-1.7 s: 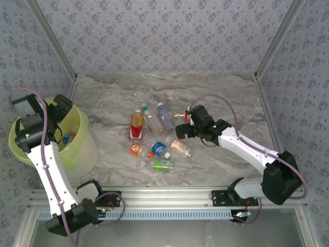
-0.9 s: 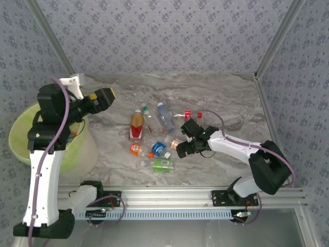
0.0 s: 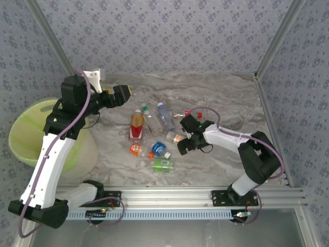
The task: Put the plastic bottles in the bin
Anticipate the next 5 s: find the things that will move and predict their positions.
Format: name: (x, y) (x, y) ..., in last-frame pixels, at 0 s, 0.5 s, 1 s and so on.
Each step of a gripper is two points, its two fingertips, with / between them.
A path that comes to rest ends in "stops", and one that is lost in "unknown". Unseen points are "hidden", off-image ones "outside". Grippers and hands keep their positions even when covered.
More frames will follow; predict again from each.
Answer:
clear bottle with peach label: (179, 139) (175, 139) (173, 138) (174, 136) (173, 125) (171, 116) (168, 114) (153, 105) (136, 95) hidden hidden
robot's left gripper: (111, 91)/(128, 89) (108, 93)/(126, 91) (108, 93)/(126, 91) (108, 94)/(127, 93) (125, 96)/(141, 94) (157, 104)/(169, 101) (165, 101)/(172, 100) (159, 103)/(167, 102) (130, 87)/(141, 87) (86, 72)/(102, 72) (35, 92)/(52, 88)
robot's right gripper: (184, 150)/(200, 144) (180, 149)/(194, 142) (180, 148)/(192, 137) (182, 148)/(187, 140) (180, 137)/(187, 129) (167, 128)/(175, 123) (163, 127)/(171, 121) (160, 126)/(174, 117) (166, 119)/(183, 112) (172, 116)/(191, 111) (171, 119)/(189, 113)

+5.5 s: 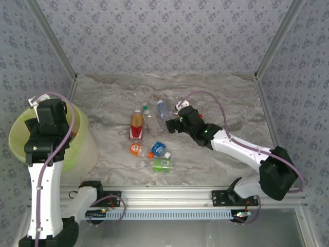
cola bottle with red label: (187, 115) (187, 115) (187, 115) (187, 115) (185, 116) (180, 115) (167, 117) (161, 117) (142, 104) hidden hidden
robot's left gripper: (34, 121)/(50, 115) (48, 111)/(72, 100) (110, 96)/(125, 90) (137, 103)/(151, 102) (133, 101)/(148, 101) (130, 101)/(146, 98) (146, 107)/(158, 100) (154, 106)/(161, 102) (136, 94)/(145, 92) (70, 84)/(86, 81) (23, 113)/(38, 105)
robot's right gripper: (170, 121)/(188, 114) (172, 124)/(189, 117) (183, 123)/(196, 113) (190, 122)/(198, 111) (189, 123)/(192, 116) (186, 119)/(192, 113) (164, 127)/(170, 122) (159, 126)/(165, 120) (157, 125)/(169, 114) (175, 110)/(194, 107) (180, 109)/(199, 108)

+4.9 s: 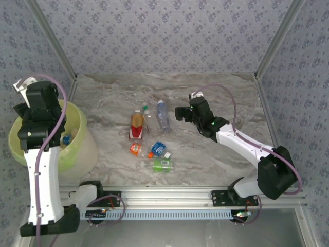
blue-tinted bottle: (163, 116) (163, 116) (163, 116) hidden (172, 113) (162, 105) (150, 105) (139, 103) (129, 101) (118, 98) hidden
robot's left gripper: (23, 105)/(39, 97) (27, 124)/(48, 111) (75, 98)/(93, 91) (87, 97)/(103, 91) (103, 95)/(118, 91) (124, 95)/(138, 92) (138, 97)/(152, 93) (141, 95)/(149, 93) (135, 94)/(143, 92) (105, 87)/(117, 86) (44, 95)/(60, 90)
robot's right gripper: (180, 109)/(198, 108) (180, 112)/(198, 111) (166, 114)/(181, 113) (162, 122)/(174, 121) (168, 125)/(177, 123) (161, 115)/(170, 112) (146, 117)/(153, 112) (142, 118)/(150, 112) (144, 117)/(158, 107) (163, 109)/(181, 105) (167, 109)/(186, 106)

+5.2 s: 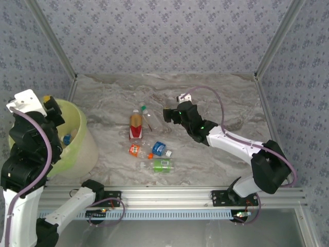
bottle with gold and red label: (136, 125) (136, 125) (136, 125) (136, 125) (136, 125) (136, 125) (135, 125) (134, 123) (108, 114) (65, 100) (45, 115)
robot's left gripper: (30, 104)/(46, 97) (39, 122)/(56, 112) (44, 122)/(63, 106) (66, 97)/(82, 88) (116, 96)/(131, 93) (125, 114)/(143, 112) (129, 123)/(145, 122) (132, 126)/(141, 125) (119, 97)/(129, 96) (62, 89)/(77, 85) (24, 121)/(36, 112)
robot's right gripper: (168, 109)/(186, 107) (167, 110)/(185, 108) (168, 110)/(186, 108) (172, 109)/(191, 108) (173, 110)/(191, 109) (179, 111)/(198, 110) (182, 112)/(201, 112) (182, 112)/(201, 113) (179, 113)/(197, 112) (175, 112)/(193, 111) (175, 112)/(193, 111)

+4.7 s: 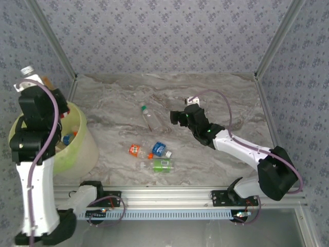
bottle with gold and red label: (48, 94) (48, 128) (58, 138) (62, 136) hidden hidden hidden hidden hidden hidden (62, 136)
bottle with green label: (159, 165) (159, 165) (159, 165) (159, 165) (159, 165) (159, 165) (158, 165) (158, 163) (157, 148) (160, 126) (161, 112)
robot's left gripper: (40, 98)/(54, 92) (18, 133)/(34, 119) (21, 129)/(42, 110) (58, 108)/(75, 95) (100, 100)/(116, 95) (101, 97)/(119, 92) (100, 98)/(118, 93) (101, 99)/(118, 94) (101, 100)/(118, 94) (113, 100)/(128, 95) (144, 105)/(158, 104)
robot's right gripper: (175, 112)/(193, 111) (173, 111)/(192, 109) (171, 110)/(189, 109) (168, 124)/(184, 118) (165, 159)/(173, 144) (169, 174)/(170, 157) (169, 173)/(168, 161) (168, 170)/(167, 160) (165, 159)/(167, 148) (164, 134)/(171, 126) (160, 126)/(167, 119)

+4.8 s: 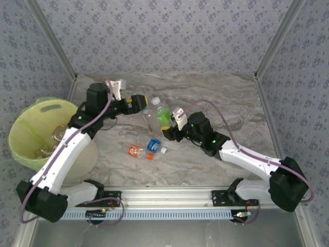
bottle with green label: (163, 114) (158, 109) (156, 109) (147, 104) hidden hidden (64, 131) (64, 132) (64, 132) hidden hidden
robot's left gripper: (132, 102)/(146, 99) (151, 105)/(164, 103) (156, 104)/(164, 103) (144, 97)/(153, 97) (120, 87)/(131, 89) (70, 89)/(86, 88) (39, 112)/(53, 106) (46, 120)/(68, 106) (61, 110)/(80, 98) (81, 101)/(94, 93) (92, 100)/(104, 92)
robot's right gripper: (162, 128)/(169, 121) (156, 122)/(163, 115) (154, 122)/(162, 114) (159, 119)/(173, 106) (172, 111)/(191, 105) (173, 112)/(191, 108) (170, 110)/(189, 106) (170, 111)/(188, 107) (161, 113)/(178, 108) (148, 125)/(163, 119) (153, 127)/(162, 124)

